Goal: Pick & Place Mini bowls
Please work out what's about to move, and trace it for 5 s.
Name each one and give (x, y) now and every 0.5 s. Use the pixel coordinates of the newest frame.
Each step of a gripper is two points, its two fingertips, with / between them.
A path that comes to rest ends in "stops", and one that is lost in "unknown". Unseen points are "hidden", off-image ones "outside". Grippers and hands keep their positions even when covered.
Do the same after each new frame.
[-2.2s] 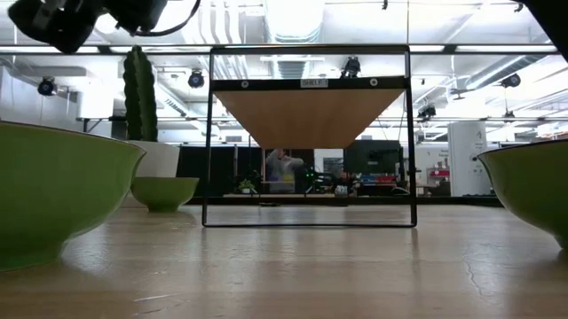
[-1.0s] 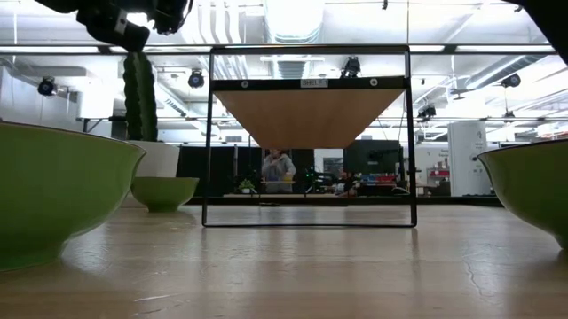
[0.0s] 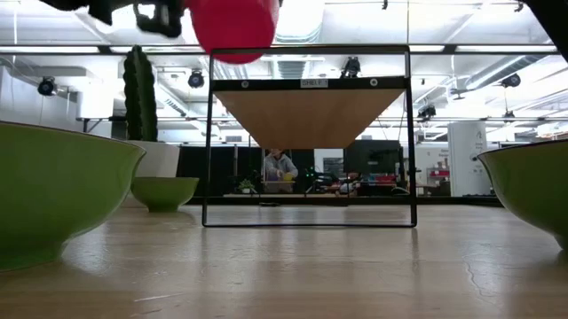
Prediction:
red cup: (233, 20) (275, 38) (293, 57) hidden hidden hidden hidden hidden hidden hidden hidden
robot's left gripper: outside outside outside outside outside outside outside outside outside (200, 27)/(200, 8) (179, 102)/(185, 87)
robot's right gripper: outside (273, 13)/(273, 13) (286, 52)/(286, 52) (285, 82)/(285, 82) (292, 86)/(292, 86) (286, 93)/(286, 93) (287, 96)/(291, 98) (278, 65)/(286, 70) (272, 20)/(279, 27) (276, 3)/(283, 11) (276, 2)/(283, 10)

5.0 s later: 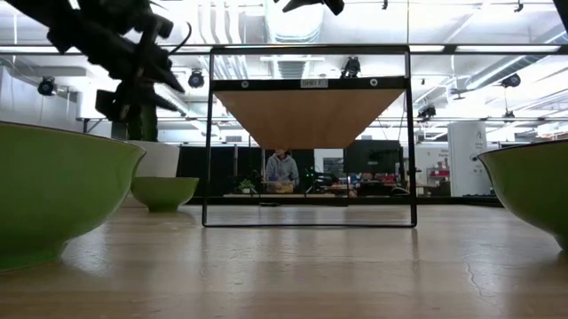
robot's left gripper: (179, 102)/(185, 87) (170, 109)/(177, 95) (160, 119)/(168, 106) (160, 116)/(168, 104) (160, 118)/(168, 105) (156, 125)/(165, 114) (124, 152)/(136, 143) (118, 171)/(132, 164) (123, 182)/(137, 176) (135, 188)/(147, 182) (140, 187)/(141, 187)

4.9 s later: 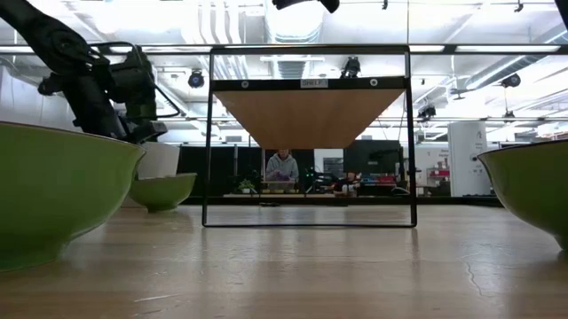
green mini bowl: (162, 191) (168, 175) (181, 123) (187, 88) (193, 60) (206, 43) (219, 27) (240, 29) (258, 39) (277, 48) (291, 58)
robot's left gripper: (139, 188)/(142, 187) (149, 179)/(150, 179) (165, 139)/(165, 139) (174, 108)/(175, 107) (181, 84)/(182, 84) (195, 69)/(195, 68) (209, 53)/(209, 53) (228, 56)/(228, 56) (246, 60)/(246, 59) (262, 73)/(263, 72) (270, 84)/(270, 83)
robot's right gripper: (275, 4)/(278, 7) (275, 4)/(277, 8) (275, 4)/(278, 8) (272, 0)/(275, 4) outside outside outside outside outside outside outside

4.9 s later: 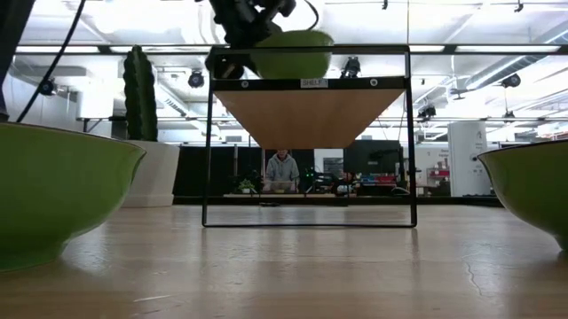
green mini bowl: (292, 56) (293, 65) (298, 72) (304, 72) (310, 72) stops
robot's left gripper: (272, 79)/(272, 79) (271, 87)/(271, 87) (273, 93)/(275, 91) (282, 92)/(284, 90) (280, 91)/(288, 83) (277, 77)/(285, 68) (261, 80)/(269, 71) (262, 48)/(268, 38) outside outside outside
robot's right gripper: outside outside outside outside outside outside outside outside outside outside/(412, 3) (464, 10)/(470, 25)

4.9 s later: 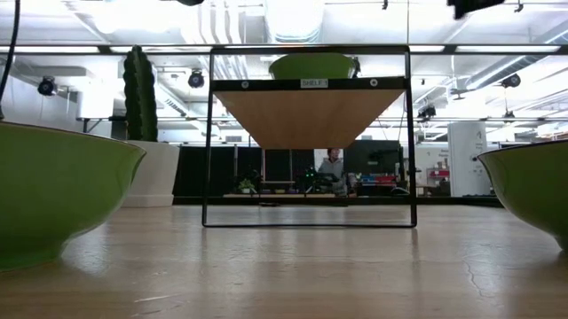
green mini bowl: (564, 191) (564, 191) (564, 191) (564, 189) (565, 178) (566, 167) (549, 38) (493, 0) hidden hidden (309, 27)
robot's right gripper: (452, 6)/(458, 17) (482, 13)/(476, 40) (523, 103)/(516, 123) (562, 130)/(552, 151) outside outside outside outside outside (348, 1)/(348, 2) (336, 54)/(336, 54)

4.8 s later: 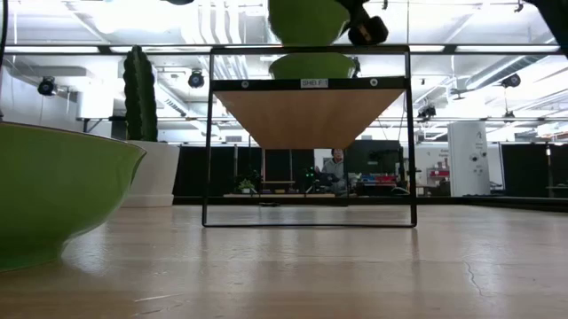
green mini bowl: (309, 16) (308, 45) (307, 56) (309, 58) (309, 66) (310, 65) stops
robot's right gripper: (332, 36)/(332, 37) (332, 66)/(333, 67) (333, 71)/(333, 71) (335, 73)/(336, 74) (333, 72)/(339, 78) (333, 65)/(341, 74) (335, 59)/(343, 67) (344, 54)/(344, 54) (347, 64)/(347, 64) (348, 56)/(348, 56) (336, 41)/(336, 41)

